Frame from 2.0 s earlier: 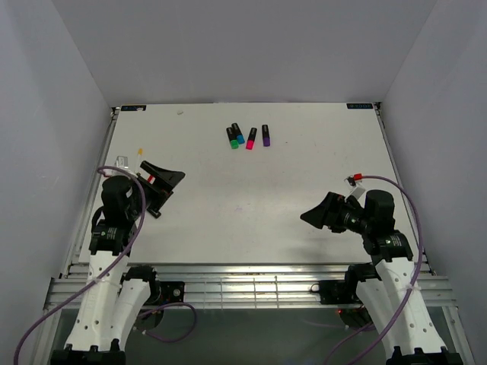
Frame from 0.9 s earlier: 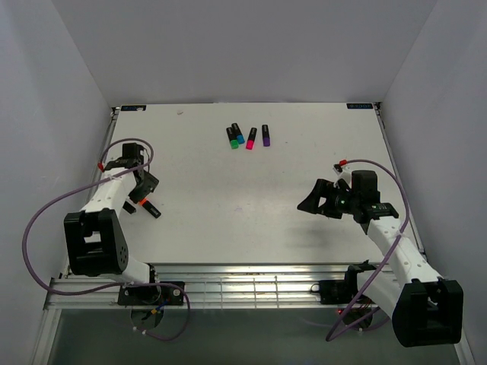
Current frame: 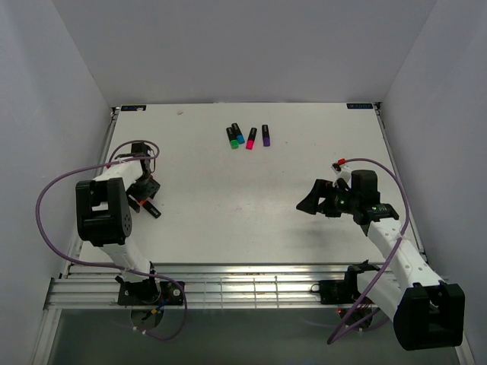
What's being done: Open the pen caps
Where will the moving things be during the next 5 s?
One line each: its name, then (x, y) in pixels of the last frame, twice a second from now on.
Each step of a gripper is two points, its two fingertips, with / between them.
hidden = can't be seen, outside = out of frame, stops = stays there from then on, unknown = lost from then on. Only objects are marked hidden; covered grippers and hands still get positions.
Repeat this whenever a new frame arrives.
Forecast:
black highlighter with orange tip: (151, 209) (152, 212) (169, 201) (202, 204) (220, 211) (220, 212) (222, 209) (221, 210) (225, 211) (244, 234) (279, 207)
orange highlighter cap: (142, 200) hidden hidden (214, 189) (215, 193) hidden (215, 196) (214, 198) (218, 198) (212, 179) (245, 187)
robot's left gripper: (136, 212)/(150, 198) (142, 209)/(147, 204) (161, 195)/(166, 190) (209, 194)/(214, 190) (215, 204)/(221, 199) (213, 201)/(219, 196) (207, 203)/(220, 193) (209, 199)/(218, 193) (212, 197)/(218, 193) (203, 176)/(210, 172) (238, 186)/(245, 185)
robot's right gripper: (297, 206)/(313, 208) (300, 202)/(318, 205) (272, 207)/(286, 205) (225, 219)/(235, 214) (218, 211)/(227, 208) (212, 213)/(218, 211) (217, 214)/(219, 213) (217, 217)/(219, 216) (216, 218)/(218, 218) (235, 245)/(237, 244) (271, 209)/(273, 209)

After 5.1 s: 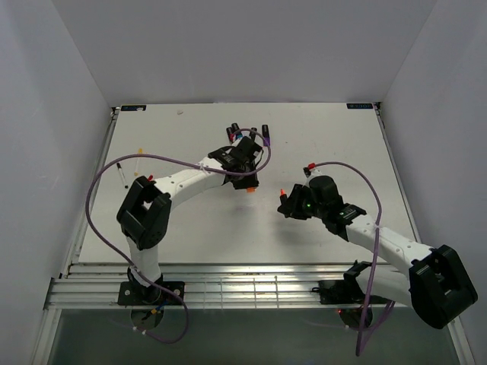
black highlighter with orange tip: (285, 203) (298, 211) (299, 210) (297, 204) (294, 207) stops
orange highlighter cap: (250, 189) (276, 182) (287, 183) (291, 183) stops
robot's left gripper: (247, 186)/(254, 185) (279, 174)/(285, 173) (286, 182)/(293, 181) (290, 183)/(296, 182) (288, 182)/(296, 181) (283, 180)/(299, 177) (274, 177)/(290, 174) (251, 165)/(267, 161) (233, 149)/(249, 144) (167, 144)/(181, 138) (136, 153)/(146, 149)
robot's right gripper: (279, 209)/(281, 209) (294, 217)/(296, 217) (296, 215)/(299, 215) (294, 209)/(297, 209) (293, 207)/(300, 207) (293, 207)/(300, 208) (295, 209)/(301, 210) (294, 210)/(299, 211) (293, 208)/(306, 211) (290, 206)/(304, 206) (282, 211)/(294, 209)

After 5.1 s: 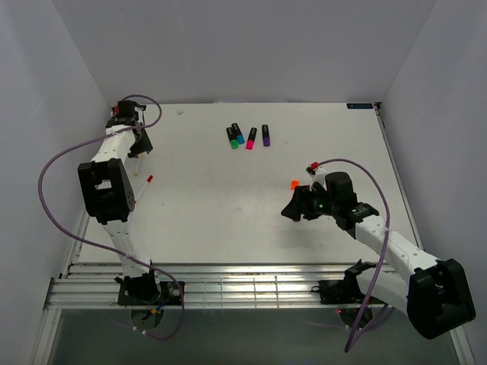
thin white pen with yellow end: (138, 163) (138, 163) (138, 163) (143, 163) (178, 167) (231, 173) hidden (243, 188) (247, 190) (248, 193) (249, 194)
small yellow pen cap: (140, 151) hidden hidden hidden hidden (237, 157) hidden (247, 173) (250, 175) (251, 178) (252, 180)
robot's left gripper: (137, 156)/(146, 153) (130, 166)/(141, 164) (134, 167)/(141, 165) (139, 165)/(141, 165) (167, 147)/(169, 147) (240, 194)/(242, 195) (245, 199)/(248, 200) (241, 195)/(243, 195) (246, 196)/(248, 196) stops
robot's right gripper: (282, 212)/(294, 209) (281, 216)/(293, 213) (281, 216)/(293, 212) (282, 215)/(294, 211) (279, 207)/(295, 206) (265, 206)/(280, 206) (250, 202)/(266, 201) (257, 193)/(274, 194) (253, 186)/(268, 187) (250, 176)/(262, 178) (248, 176)/(250, 177)

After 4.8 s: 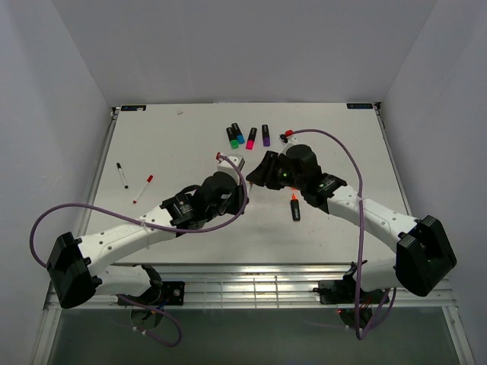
thin white pen with yellow end: (249, 194) (250, 195) (250, 197) (248, 204) (253, 222) (266, 222) (278, 215) (281, 212) (285, 209) (289, 210) (289, 210)
small yellow pen cap: (252, 179) (253, 181) (252, 182) (253, 171) (268, 170) (279, 179) (282, 186) stops
robot's left gripper: (245, 199)/(247, 199) (242, 199)/(254, 202) (250, 205)/(252, 205) (251, 210)/(253, 210) (251, 235)/(253, 235) (269, 233)/(270, 232) (289, 222)/(290, 222) (287, 213)/(289, 213) (288, 214)/(292, 212) (286, 214)/(292, 210) (256, 208)/(263, 205)
robot's right gripper: (247, 177)/(255, 178) (248, 178)/(249, 179) (248, 178)/(249, 178) (250, 167)/(251, 167) (264, 146)/(266, 146) (279, 181)/(281, 181) (284, 187)/(286, 187) (284, 190)/(286, 190) (282, 186)/(284, 186) (283, 186)/(285, 186) (279, 184)/(286, 184)

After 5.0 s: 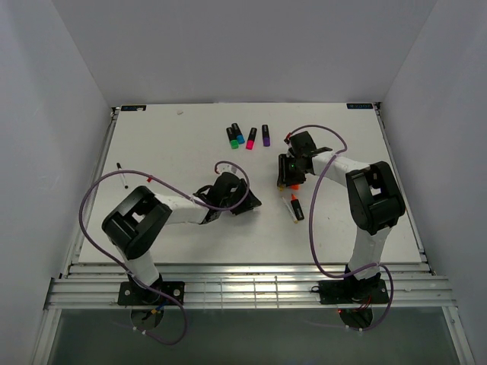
black highlighter with green cap: (232, 138) (232, 138) (232, 138) (232, 138) hidden hidden hidden hidden (218, 168) (234, 187) (236, 197)
robot's left gripper: (253, 206)/(261, 203) (220, 164)/(230, 161) (211, 140)/(224, 138) (217, 148)/(233, 145) (224, 146)/(240, 144) (225, 143)/(238, 142) (225, 144)/(231, 143) (211, 152)/(218, 151) (213, 166)/(220, 165) (228, 195)/(233, 196) (231, 202)/(236, 204)
robot's right gripper: (279, 184)/(287, 184) (276, 179)/(289, 178) (274, 168)/(288, 168) (274, 173)/(289, 172) (278, 176)/(293, 175) (280, 173)/(295, 172) (281, 173)/(296, 172) (280, 173)/(294, 173) (270, 179)/(282, 179) (249, 194)/(259, 196) (239, 195)/(248, 198)

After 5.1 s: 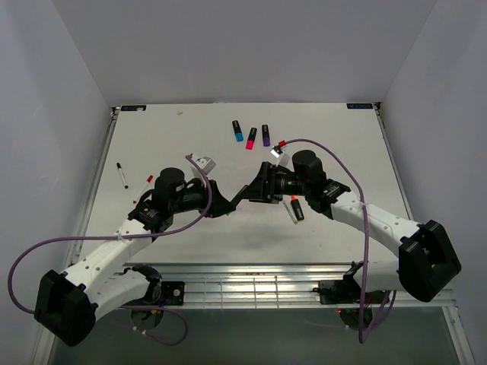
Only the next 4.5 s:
black highlighter with green cap: (237, 200) (236, 206) (236, 207) (239, 206) (243, 201) (249, 182) (248, 177) (243, 182) (235, 191) (226, 199)
robot's left gripper: (231, 205)/(236, 207) (229, 209)/(233, 213) (231, 211)/(234, 215) (230, 211)/(234, 215) (212, 201)/(223, 197) (221, 198)/(223, 189) (230, 189)/(230, 179) (233, 186)/(232, 175) (235, 182)/(233, 172) (232, 172)/(230, 163)
robot's right gripper: (239, 195)/(248, 198) (240, 201)/(248, 203) (238, 200)/(242, 202) (241, 204)/(242, 204) (248, 199)/(249, 199) (256, 179)/(257, 179) (254, 174)/(255, 175) (249, 180)/(250, 181) (239, 195)/(239, 194) (224, 217)/(225, 217)

